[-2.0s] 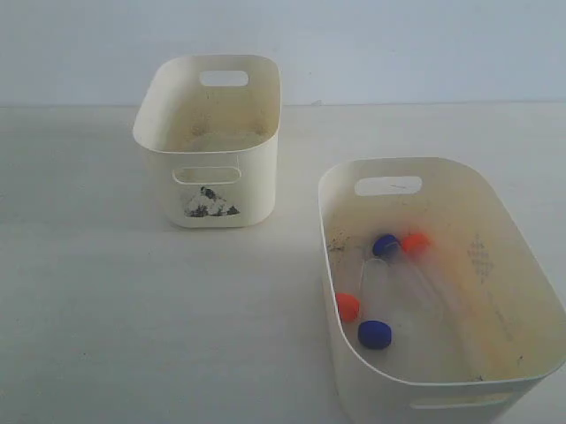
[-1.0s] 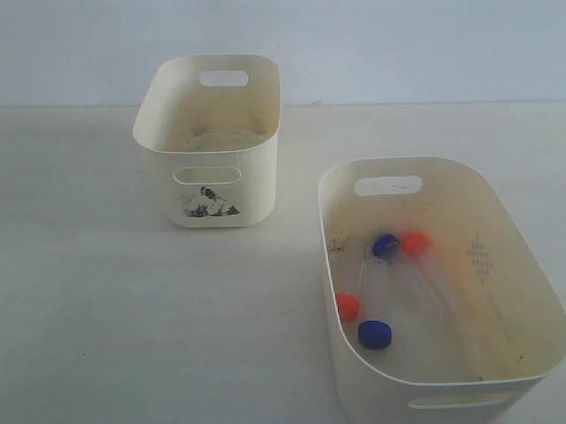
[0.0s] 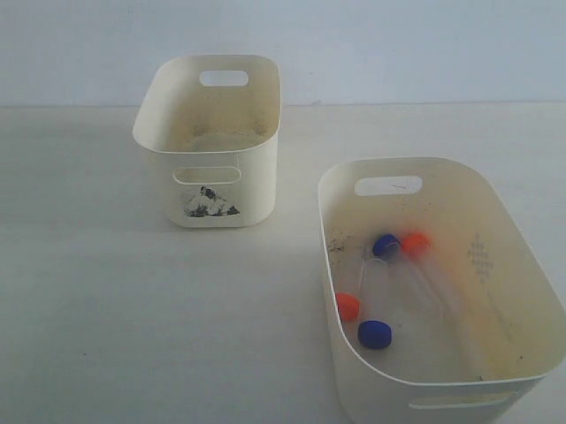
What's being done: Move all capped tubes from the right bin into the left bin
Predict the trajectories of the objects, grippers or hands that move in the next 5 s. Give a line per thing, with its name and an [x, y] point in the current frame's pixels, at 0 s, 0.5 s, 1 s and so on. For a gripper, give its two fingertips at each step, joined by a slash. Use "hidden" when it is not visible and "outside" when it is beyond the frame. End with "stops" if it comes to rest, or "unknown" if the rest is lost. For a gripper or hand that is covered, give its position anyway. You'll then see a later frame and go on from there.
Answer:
blue-capped clear tube 1: [375, 303] [375, 303] [375, 303] [375, 303] [375, 303] [375, 303] [375, 303] [375, 303] [375, 304] [375, 303] [382, 283]
orange-capped clear tube 1: [348, 284] [348, 284] [348, 284] [348, 284] [348, 284] [348, 284] [348, 284] [348, 284] [346, 284] [335, 286] [335, 286]
cream bin with checkered mark: [439, 288] [439, 288] [439, 288] [439, 288] [439, 288] [441, 288] [439, 288] [438, 288] [434, 288] [424, 290] [426, 289]
robot's right gripper: outside outside [460, 124]/[460, 124] [436, 226]/[436, 226] [400, 264]/[400, 263] [417, 277]/[417, 277] [395, 267]/[396, 267] [377, 283]/[410, 272] [365, 292]/[405, 283] [356, 320]/[398, 312] [366, 314]/[395, 308]

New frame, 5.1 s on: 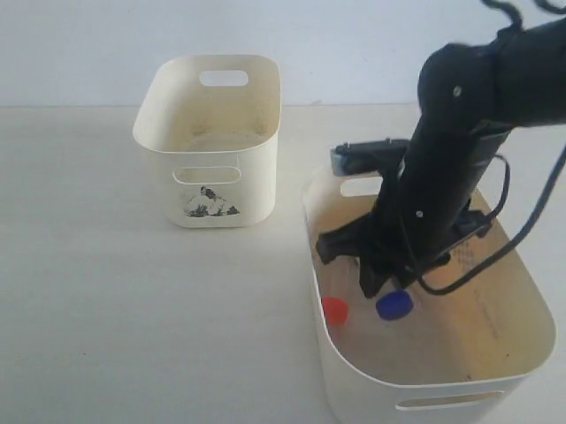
blue-capped clear tube 1: [384, 279] [323, 236] [262, 192] [213, 157] hidden hidden hidden hidden hidden hidden hidden
blue-capped clear tube 2: hidden hidden hidden [394, 276] [394, 276] [394, 276] [394, 276] [394, 276] [390, 276] [382, 276] [367, 152]
orange-capped clear tube 1: [335, 286] [335, 286] [335, 286] [335, 286] [335, 286] [335, 286] [335, 286] [335, 286] [336, 288] [337, 294] [336, 308]
robot's right gripper: [365, 293]/[394, 287] [297, 67]/[328, 65] [231, 42]/[258, 42] [226, 54]/[226, 54] [333, 68]/[333, 68] [391, 191]/[391, 190] [381, 241]/[381, 241] [369, 268]/[375, 266] [356, 280]/[401, 264] [369, 302]/[395, 293] [378, 252]/[406, 244]

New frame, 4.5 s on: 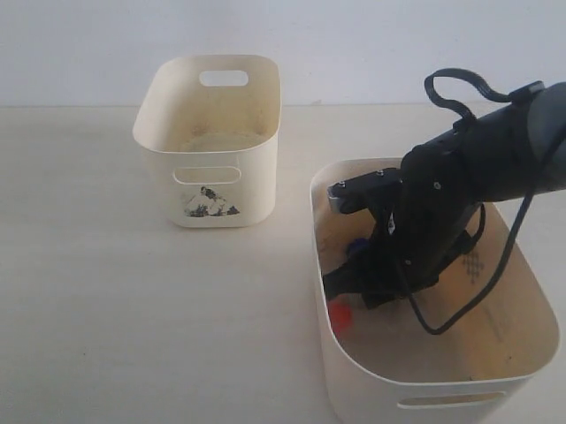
blue-capped clear tube 2: [382, 276] [367, 152] [333, 51] [241, 61] [230, 136] [218, 140] stops
orange-capped clear tube 1: [337, 294] [336, 308] [336, 319] stops
robot's right gripper: [369, 302]/[395, 293] [378, 252]/[406, 244] [300, 17]/[332, 17] [211, 54]/[240, 52] [250, 57]/[250, 57] [449, 79]/[449, 79] [389, 234]/[390, 234] [377, 286]/[377, 286] [360, 304]/[360, 304] [367, 298]/[367, 298] [370, 312]/[370, 312]

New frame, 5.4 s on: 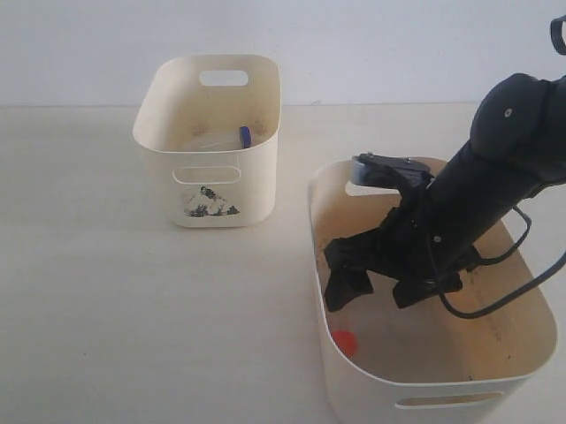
orange-capped clear tube 1: [336, 319] [336, 319] [333, 322] [351, 311] [318, 232] [272, 135] [225, 39] [223, 126] [225, 147] stops
cream bin with checkered mark: [429, 288] [428, 288] [422, 288] [417, 288] [414, 287] [412, 287] stops
robot's right gripper: [332, 303]/[394, 301] [323, 293]/[400, 297] [317, 313]/[394, 315] [335, 315]/[362, 317] [308, 216]/[336, 215] [277, 24]/[308, 27] [201, 39]/[231, 35] [215, 30]/[217, 29] [404, 184]/[406, 183] [408, 241]/[410, 240] [405, 252]/[405, 252]

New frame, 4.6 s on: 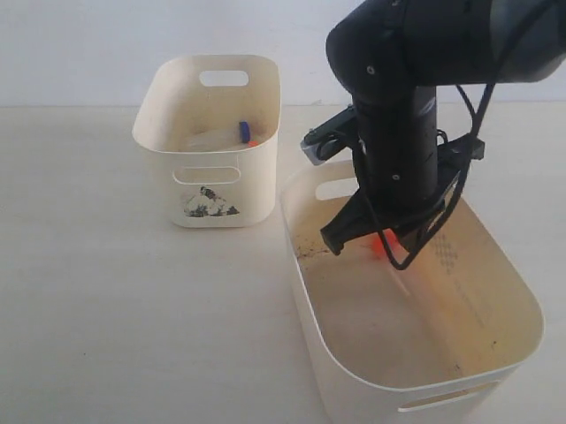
orange-capped clear tube 2: [407, 274] [407, 274] [407, 274] [407, 274] [407, 274] [400, 275] [392, 277] [412, 147] [424, 69] hidden hidden
robot's right gripper: [409, 245]/[411, 244] [398, 256]/[398, 256] [398, 282]/[398, 282] [368, 304]/[424, 264] [357, 293]/[416, 256] [363, 305]/[415, 266] [395, 309]/[416, 290] [385, 261]/[409, 243] outside outside [142, 10]/[185, 1]

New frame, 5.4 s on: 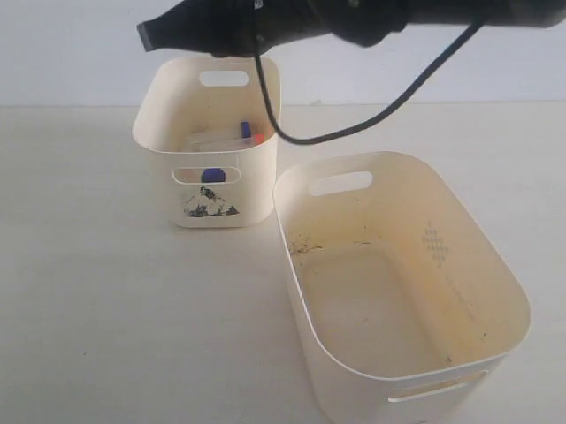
robot's right gripper: [199, 28]/[203, 28] outside outside outside outside outside outside outside outside stops

